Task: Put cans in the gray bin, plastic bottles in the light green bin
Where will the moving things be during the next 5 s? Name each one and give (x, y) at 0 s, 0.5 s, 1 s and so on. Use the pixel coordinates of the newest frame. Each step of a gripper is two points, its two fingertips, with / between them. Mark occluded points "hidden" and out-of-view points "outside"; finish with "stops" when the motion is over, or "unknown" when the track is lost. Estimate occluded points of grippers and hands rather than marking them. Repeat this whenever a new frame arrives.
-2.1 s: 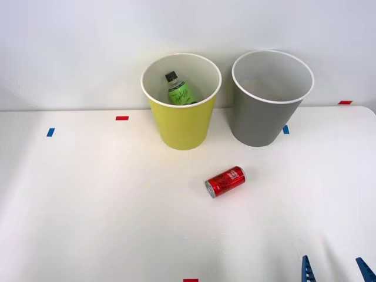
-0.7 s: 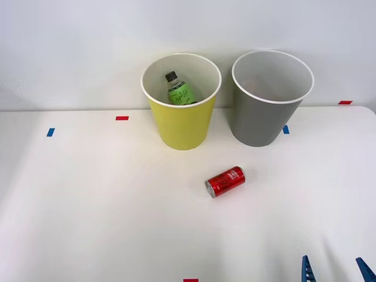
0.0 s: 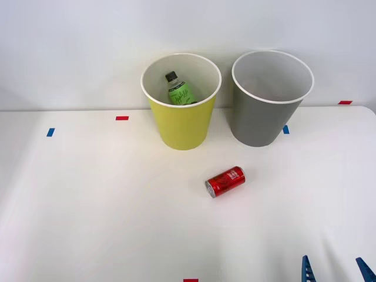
robot's right gripper: (308, 259)/(357, 261) (308, 259)/(357, 261) (313, 250)/(362, 255) (313, 227)/(361, 236) (305, 223)/(349, 234) (304, 228)/(350, 247) (270, 189)/(303, 217) (244, 175)/(264, 211) (236, 169)/(256, 204) (222, 165)/(240, 199) (226, 165)/(243, 197)

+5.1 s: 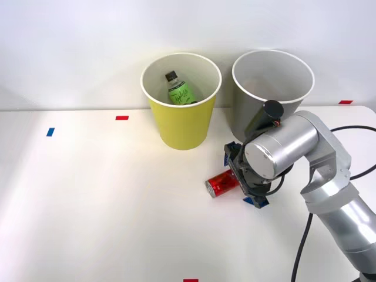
red soda can: (226, 182) (226, 182) (227, 183) (233, 179) (251, 176) (262, 163) (273, 150) (279, 125) (281, 81) (283, 48) (287, 46)
robot's right gripper: (227, 166)/(244, 198) (227, 171)/(239, 193) (234, 181)/(234, 181) (236, 171)/(237, 171) (257, 163)/(257, 163) (270, 149)/(271, 149) (278, 135)/(279, 136) (280, 111)/(281, 111) (282, 52)/(283, 52) (286, 28)/(287, 28) (288, 30)/(288, 30)

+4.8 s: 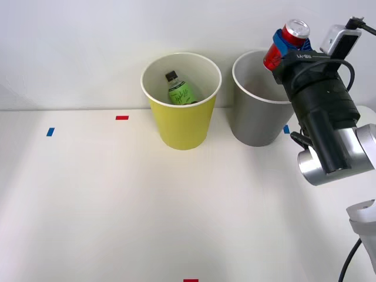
red soda can: (286, 46) (287, 46) (270, 86) (266, 98) hidden hidden hidden hidden hidden hidden hidden
robot's right gripper: (288, 30)/(288, 30) (288, 31)/(289, 31) (266, 33)/(298, 32) (258, 32)/(301, 29) (264, 37)/(309, 33) (304, 79)/(354, 83) (323, 136)/(367, 144) (321, 175)/(363, 182) (322, 199)/(367, 202) (324, 212)/(371, 213) (330, 219)/outside

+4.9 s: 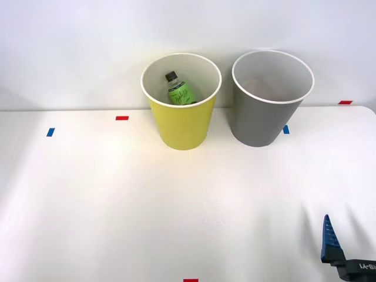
robot's right gripper: (329, 218)/outside (327, 225)/outside (317, 231)/(367, 230) (306, 239)/(354, 233) (294, 253)/(341, 249) (285, 255)/(330, 254) (288, 260)/(333, 259) stops

